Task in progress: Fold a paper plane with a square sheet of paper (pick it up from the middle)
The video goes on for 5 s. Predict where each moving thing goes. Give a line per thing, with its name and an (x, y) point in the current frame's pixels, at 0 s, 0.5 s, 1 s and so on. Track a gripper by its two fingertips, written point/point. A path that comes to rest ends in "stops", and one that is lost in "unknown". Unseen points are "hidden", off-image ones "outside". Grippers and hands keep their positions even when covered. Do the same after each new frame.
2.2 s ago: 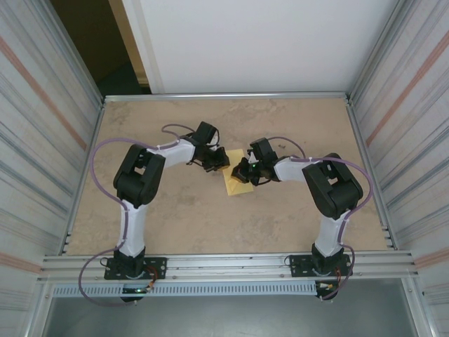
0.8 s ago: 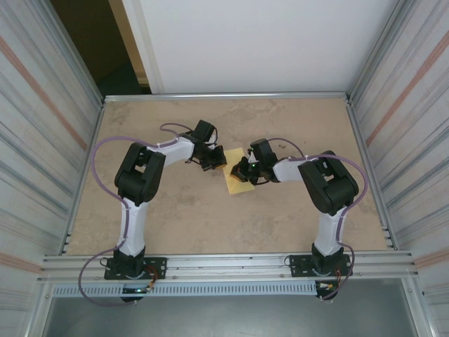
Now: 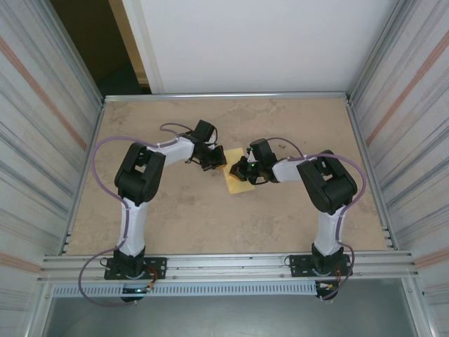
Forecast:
robot's left gripper: (225, 166)/(225, 165) (225, 166)/(225, 165) (225, 166)/(225, 165) (225, 165)/(225, 165) (225, 165)/(226, 165) (223, 161)/(226, 160) (225, 166)/(226, 165) (225, 165)/(226, 165) (225, 165)/(226, 165) (223, 164)/(225, 163) (213, 157)/(214, 156)

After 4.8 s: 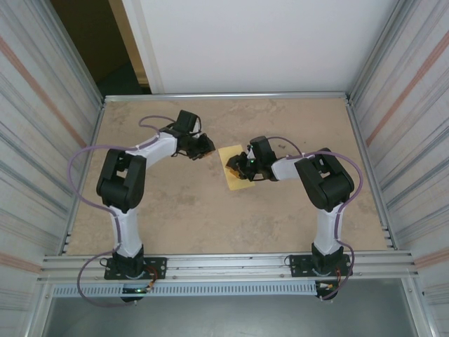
robot's left gripper: (212, 153)/(214, 151) (223, 166)/(223, 165) (229, 168)/(229, 167) (229, 168)/(229, 168) (227, 170)/(227, 170) (227, 170)/(227, 170) (227, 169)/(228, 169) (228, 166)/(228, 166) (235, 176)/(235, 176) (236, 180)/(236, 180) (233, 179)/(234, 179)
robot's right gripper: (227, 166)/(231, 170) (231, 171)/(231, 171) (231, 171)/(231, 171) (231, 171)/(231, 171) (231, 171)/(231, 171) (237, 170)/(237, 171) stops

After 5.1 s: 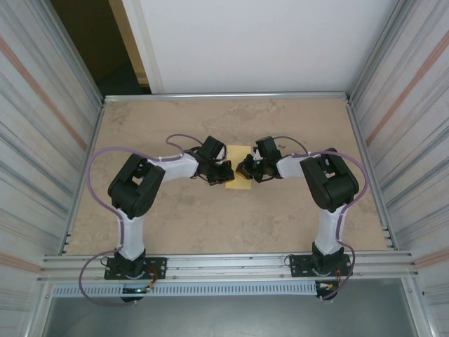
robot's left gripper: (233, 179)/(233, 179) (231, 180)/(231, 180) (230, 180)/(230, 180) (230, 181)/(230, 180) (230, 181)/(230, 180) (231, 182)/(232, 182) (229, 182)/(229, 182) (218, 183)/(218, 183) (230, 181)/(230, 180) stops
robot's right gripper: (237, 172)/(237, 172) (237, 172)/(237, 172) (237, 171)/(238, 171) (236, 170)/(236, 171) (236, 176)/(236, 176) (236, 176)/(236, 177) (236, 176)/(236, 176) (236, 176)/(236, 176) (236, 175)/(236, 176) (245, 171)/(246, 171) (260, 161)/(264, 164)

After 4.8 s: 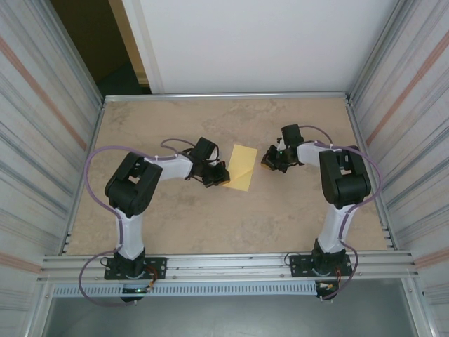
yellow folded paper: (240, 168) (240, 168) (239, 168) (239, 167) (240, 167) (239, 167) (239, 168) (238, 166) (236, 144) (232, 138) (234, 137)
robot's left gripper: (229, 181)/(229, 181) (232, 167)/(235, 166) (229, 170)/(232, 169) (229, 171)/(232, 169) (229, 171)/(232, 169) (229, 171)/(231, 169) (229, 171)/(231, 169) (223, 170)/(226, 167) (210, 156)/(219, 146) (224, 154)/(230, 147) (228, 148)/(228, 148)
robot's right gripper: (262, 163)/(262, 164) (249, 169)/(256, 174) (244, 171)/(249, 176) (243, 170)/(247, 174) (244, 167)/(249, 172) (243, 170)/(246, 173) (240, 168)/(242, 171) (238, 167)/(238, 168) (239, 142)/(239, 142) (235, 138)/(235, 138) (239, 136)/(240, 140)

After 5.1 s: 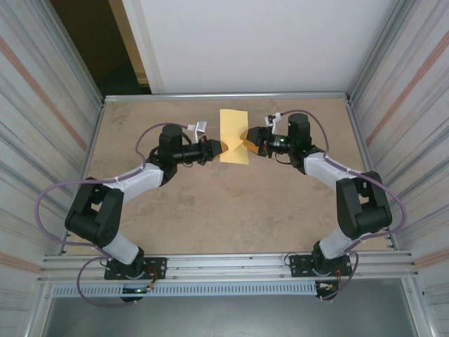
yellow folded paper: (234, 137) (225, 146) (216, 155) (218, 164) (221, 167) (224, 168) (229, 171) (233, 173) stops
robot's left gripper: (227, 149)/(228, 149) (214, 149)/(214, 149) (198, 154)/(198, 154) (220, 174)/(225, 175) (211, 163)/(223, 159) (183, 175)/(198, 164) (184, 174)/(200, 162) (203, 181)/(217, 173) (215, 192)/(223, 188) (220, 190)/(225, 187) (220, 176)/(226, 174)
robot's right gripper: (241, 136)/(244, 142) (266, 140)/(277, 148) (278, 144)/(291, 153) (284, 149)/(297, 158) (257, 157)/(269, 164) (215, 171)/(224, 174) (224, 179)/(233, 180) (234, 172)/(242, 175) (238, 179)/(244, 182) stops

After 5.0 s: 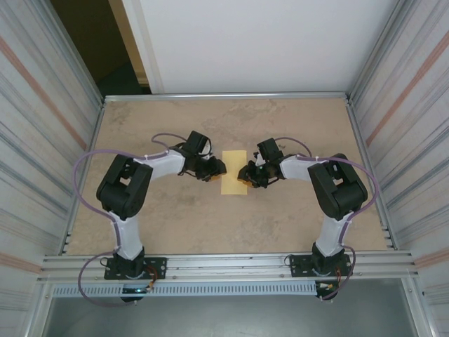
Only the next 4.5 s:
robot's left gripper: (220, 176)/(226, 173) (220, 176)/(227, 174) (224, 180)/(229, 178) (223, 179)/(227, 178) (226, 175)/(226, 175) (225, 175)/(225, 175) (226, 175)/(226, 174) (225, 176)/(225, 176) (219, 174)/(224, 170) (221, 163)/(225, 160)
robot's right gripper: (239, 179)/(243, 182) (238, 179)/(243, 182) (238, 179)/(243, 182) (238, 179)/(243, 182) (238, 176)/(245, 180) (225, 181)/(238, 176) (223, 187)/(235, 178) (229, 185)/(233, 181) (229, 187)/(229, 187) (227, 192)/(227, 192)

